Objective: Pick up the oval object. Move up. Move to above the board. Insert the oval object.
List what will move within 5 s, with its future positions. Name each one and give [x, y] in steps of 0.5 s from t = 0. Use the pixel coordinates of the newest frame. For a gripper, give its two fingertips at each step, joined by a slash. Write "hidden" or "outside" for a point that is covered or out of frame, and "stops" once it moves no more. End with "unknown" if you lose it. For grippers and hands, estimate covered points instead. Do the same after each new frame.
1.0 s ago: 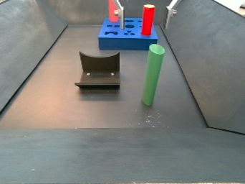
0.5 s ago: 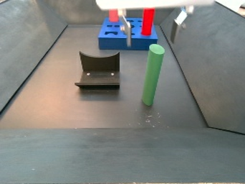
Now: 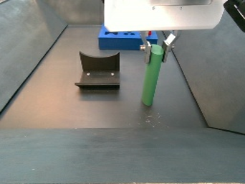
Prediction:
green oval peg: [152, 75] [150, 73] [151, 66] [151, 59] [152, 51] [154, 36] [155, 22] [151, 14] [145, 7] [140, 2] hidden
gripper: [143, 62]/[165, 61] [144, 59]/[161, 58] [142, 58]/[158, 58] [142, 53]/[159, 53] [145, 34]/[163, 33] [150, 3]/[171, 3] outside outside outside outside outside

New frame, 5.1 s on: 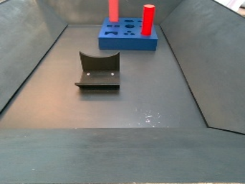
green oval peg: hidden hidden hidden hidden hidden [134, 3] [129, 5] [127, 9] [128, 10] [129, 11] [132, 11]
gripper: outside outside outside outside outside outside outside outside outside outside [132, 1]/[132, 4]

